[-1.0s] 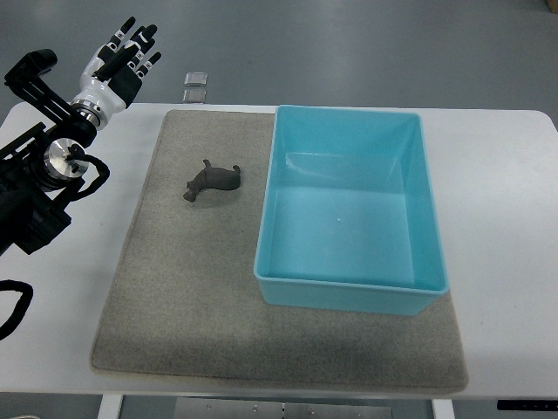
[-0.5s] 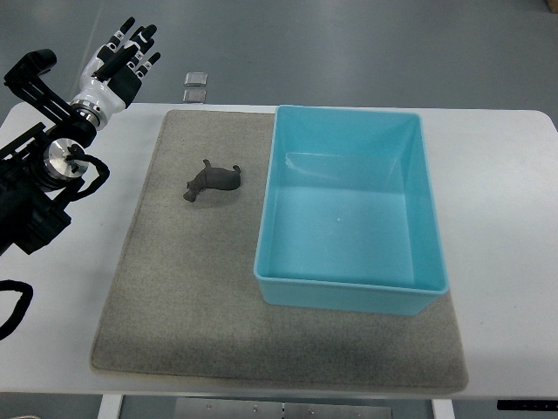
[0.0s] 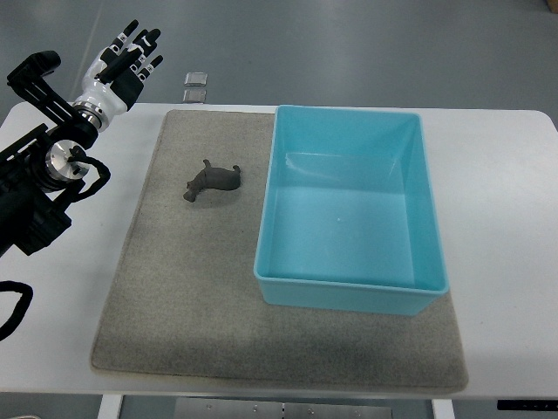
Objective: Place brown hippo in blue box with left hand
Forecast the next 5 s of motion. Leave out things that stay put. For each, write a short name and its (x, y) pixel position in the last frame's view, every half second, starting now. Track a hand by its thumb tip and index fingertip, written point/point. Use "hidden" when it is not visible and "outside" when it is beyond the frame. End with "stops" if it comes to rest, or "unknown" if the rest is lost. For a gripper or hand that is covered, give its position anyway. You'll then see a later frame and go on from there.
left robot hand: (159, 31)/(136, 21) (158, 33)/(135, 23) (177, 50)/(151, 28) (207, 93)/(189, 49) (208, 131)/(211, 75) (189, 158)/(217, 100) (189, 177)/(226, 122) (201, 193)/(238, 141) (210, 204)/(246, 158) (210, 199)/(241, 166) (212, 195)/(237, 176)

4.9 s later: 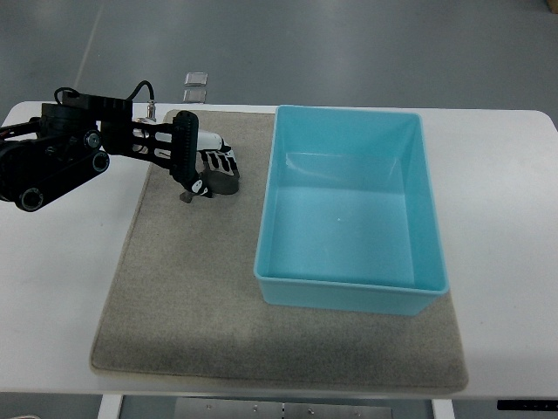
brown toy hippo: (212, 183) (214, 179) (223, 135) (270, 118) (316, 121) (327, 137) (359, 163) (366, 166) stops
left robot hand: (211, 196)/(238, 177) (215, 190)/(234, 171) (223, 146)/(241, 124) (270, 131)/(290, 108) (314, 135)/(337, 111) (322, 148)/(347, 123) (316, 163)/(360, 107) (295, 140)/(337, 72) (259, 98)/(277, 23) (218, 58)/(198, 0) (196, 44)/(162, 10)

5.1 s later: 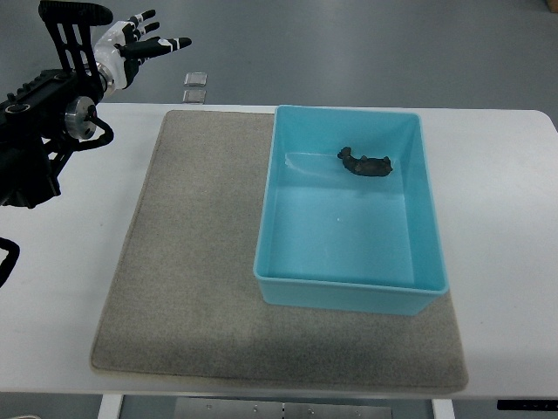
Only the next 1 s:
left robot hand: (191, 41)/(154, 12) (193, 46)/(167, 33) (190, 49)/(168, 41)

